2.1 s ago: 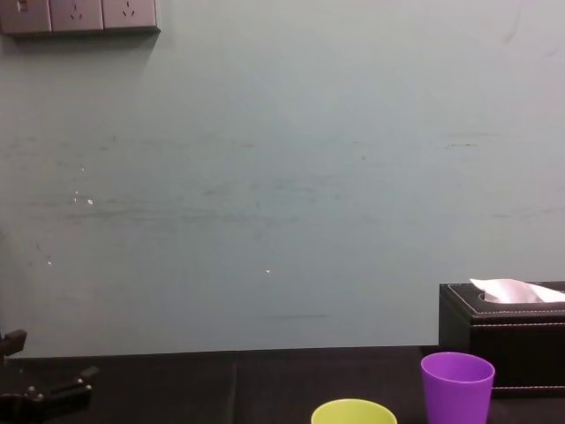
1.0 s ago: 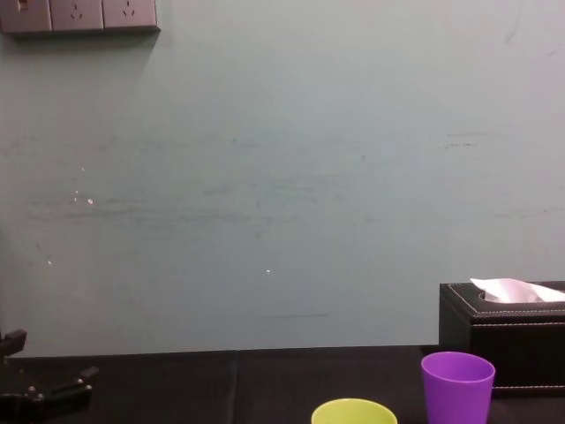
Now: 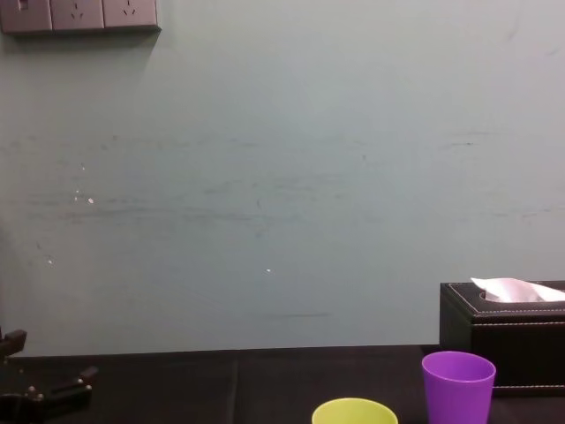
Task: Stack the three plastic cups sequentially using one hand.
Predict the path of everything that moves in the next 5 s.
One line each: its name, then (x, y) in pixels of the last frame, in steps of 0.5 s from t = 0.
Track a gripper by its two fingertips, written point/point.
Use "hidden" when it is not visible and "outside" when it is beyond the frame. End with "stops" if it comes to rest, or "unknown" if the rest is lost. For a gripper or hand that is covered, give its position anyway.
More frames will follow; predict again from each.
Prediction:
blue plastic cup: hidden hidden hidden (515, 339) (459, 334) (393, 338) (370, 350) (364, 360) (358, 368) (353, 382) (351, 394)
right gripper: outside outside outside (495, 333)/(541, 305) (435, 328)/(484, 299) (366, 334)/(417, 302) (342, 346)/(393, 314) (336, 357)/(386, 323) (330, 364)/(380, 331) (325, 380)/(375, 346) (323, 393)/(373, 358)

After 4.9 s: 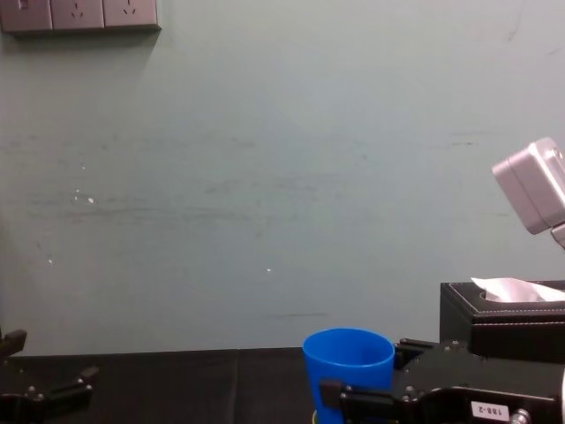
blue plastic cup: (351, 394) (351, 396) (353, 405) (354, 415) (355, 422) stops
right gripper: (323, 393)/(373, 358) (322, 395)/(373, 360) (347, 374)/(400, 338) (371, 353)/(428, 316) (406, 335)/(465, 299) (468, 352)/(525, 317) (491, 392)/(545, 359) (481, 415)/(534, 383) (467, 422)/(520, 394) (464, 422)/(517, 394) (455, 421)/(508, 390)

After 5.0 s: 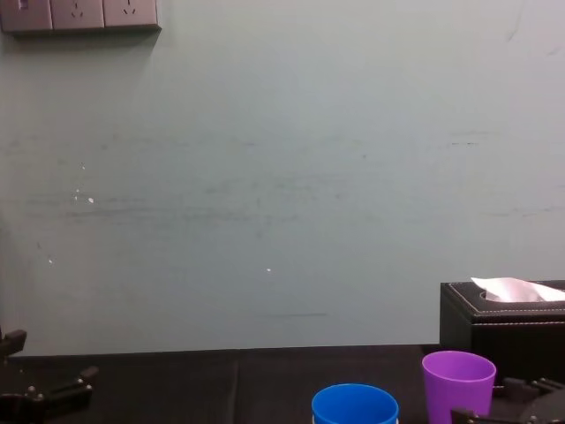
purple plastic cup: (458, 400) (458, 400) (458, 400) (458, 400) (458, 400) (459, 399) (462, 392) (472, 362) (462, 330) (423, 308) (388, 320)
right gripper: (455, 421)/(508, 390) (445, 414)/(498, 384) (436, 408)/(488, 378) (431, 402)/(480, 373) (432, 400)/(478, 374) (435, 398)/(478, 374) (439, 389)/(481, 366) (448, 356)/(493, 333) (437, 321)/(486, 296) (398, 298)/(448, 272) (361, 311)/(412, 281)

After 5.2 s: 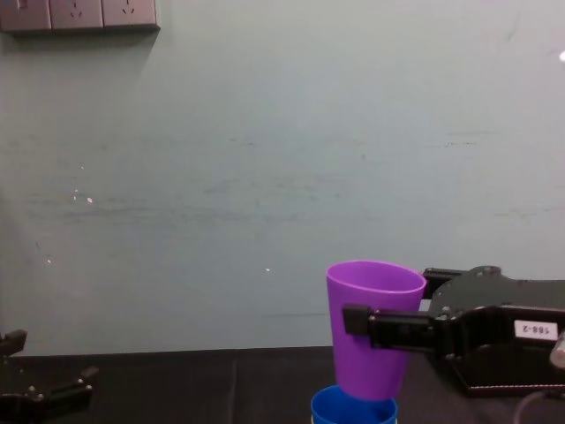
purple plastic cup: (373, 329) (357, 344) (356, 349) (359, 352) (359, 361) (359, 371) (358, 381) (355, 410) (354, 417) stops
right gripper: (347, 320)/(397, 288) (329, 337)/(380, 303) (328, 342)/(378, 308) (331, 345)/(381, 312) (332, 356)/(381, 321) (331, 367)/(380, 331) (329, 375)/(380, 334) (326, 378)/(380, 329) (327, 375)/(380, 325) (386, 365)/(439, 320) (459, 355)/(512, 315)

